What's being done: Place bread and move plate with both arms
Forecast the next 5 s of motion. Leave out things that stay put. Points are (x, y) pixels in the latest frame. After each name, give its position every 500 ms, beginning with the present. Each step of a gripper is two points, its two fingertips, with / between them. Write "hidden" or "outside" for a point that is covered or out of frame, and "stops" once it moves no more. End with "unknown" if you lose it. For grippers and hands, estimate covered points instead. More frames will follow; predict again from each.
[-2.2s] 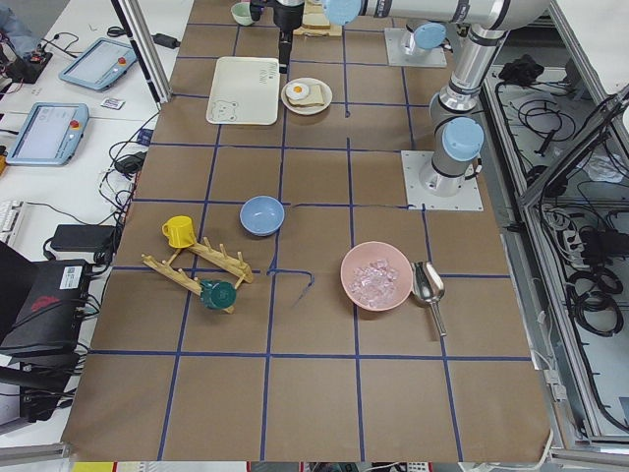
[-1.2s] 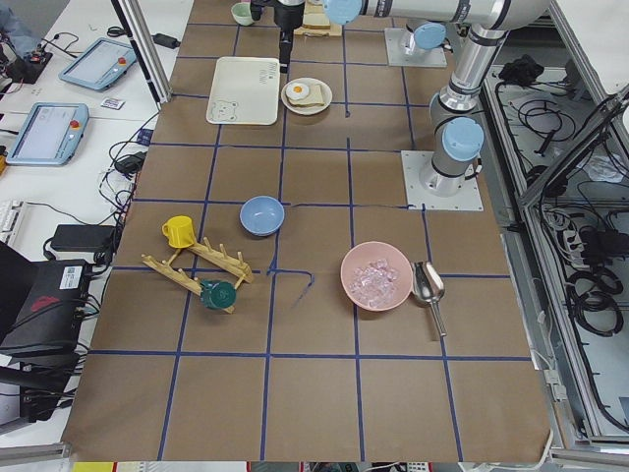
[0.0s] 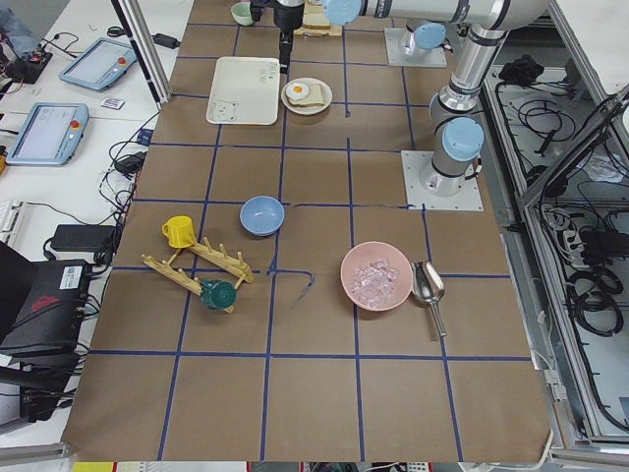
robot's right gripper: outside outside outside outside outside outside outside (296, 18)/(303, 9) (300, 27)/(307, 18) stops

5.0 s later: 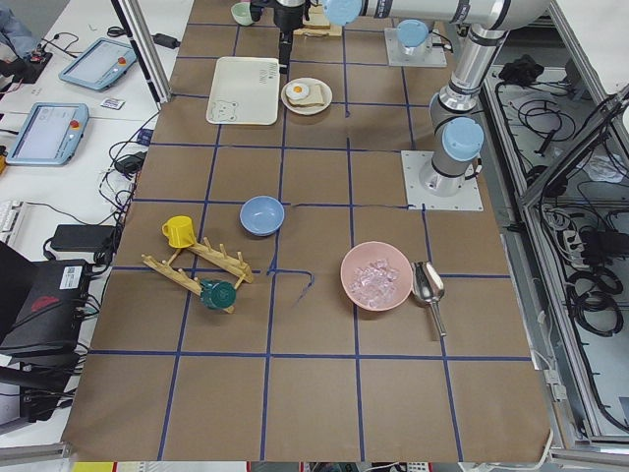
loose bread slice: (316, 19) (316, 18) (317, 17) (317, 17) (315, 10) (309, 7) (305, 31) (302, 63) (305, 72) (308, 77) (305, 82)
robot's right gripper: (302, 29)/(308, 21) (305, 29)/(309, 24) (307, 27)/(309, 25) (306, 22)/(308, 21) (301, 7)/(302, 6) outside (287, 24)/(288, 23) (290, 56)/(292, 55) (295, 70)/(297, 69) (296, 72)/(298, 71) (289, 77)/(293, 75)

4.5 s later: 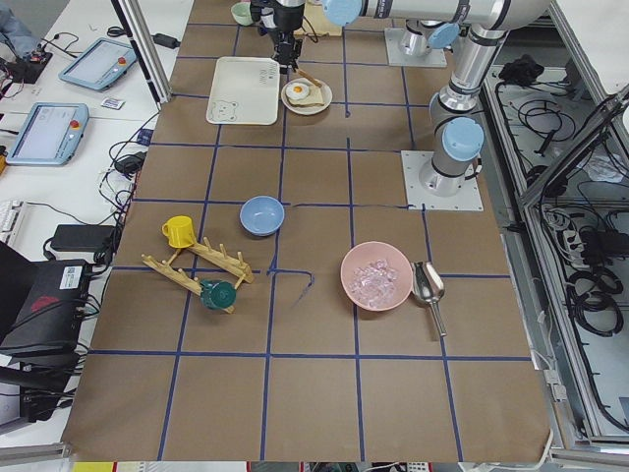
loose bread slice: (309, 78) (305, 82) (301, 86) stops
robot's left gripper: (284, 75)/(285, 56) (284, 75)/(285, 56) (284, 75)/(285, 55) (283, 75)/(285, 55) (283, 75)/(285, 56) (284, 77)/(286, 57) (284, 101)/(283, 81) (297, 107)/(294, 88) (303, 119)/(301, 101) (309, 119)/(307, 103) (306, 114)/(304, 101)
robot's right gripper: (296, 73)/(298, 72) (288, 78)/(293, 75) (284, 80)/(296, 72) (274, 50)/(286, 37) (277, 11)/outside outside outside (295, 0)/outside (298, 3)/outside stops

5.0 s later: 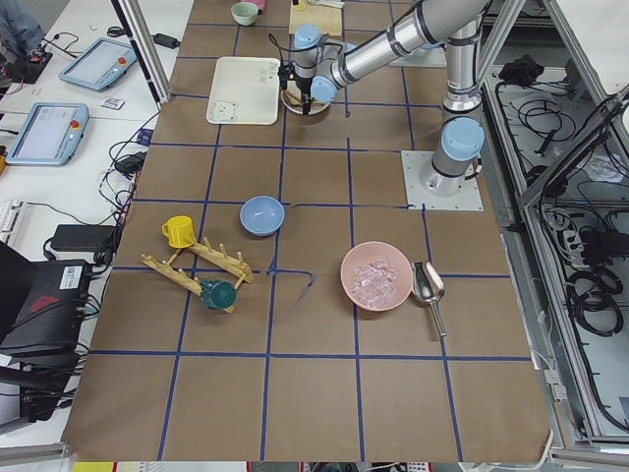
loose bread slice: (300, 88) (300, 88) (300, 88) (300, 88) (299, 87) (296, 83) (294, 80) (280, 75) (262, 72) (241, 74) (238, 77)
round cream plate: (307, 95) (307, 95) (307, 95) (307, 95) (305, 94) (303, 90) (300, 86) (286, 81) (268, 77) (247, 79) (244, 83)
robot's left gripper: (307, 115)/(305, 102) (303, 114)/(303, 101) (306, 120)/(305, 107) (309, 117)/(308, 110) (309, 115)/(309, 113) (304, 108)/(304, 107) (303, 105)/(303, 104) (296, 101)/(296, 100) (271, 93)/(271, 92) (252, 97)/(252, 96) (248, 101)/(248, 100)
robot's right gripper: (296, 6)/outside (293, 2)/outside (293, 0)/outside outside outside stops

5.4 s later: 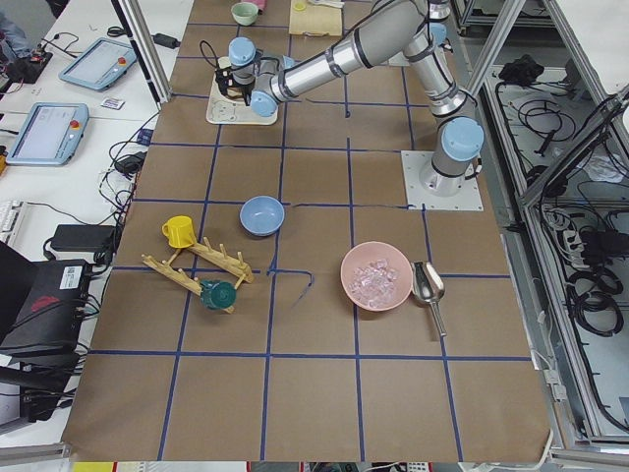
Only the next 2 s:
robot's left gripper: (248, 103)/(247, 97) (245, 95)/(241, 77) (253, 82)/(253, 63) (285, 72)/(287, 56) (283, 68)/(285, 50)

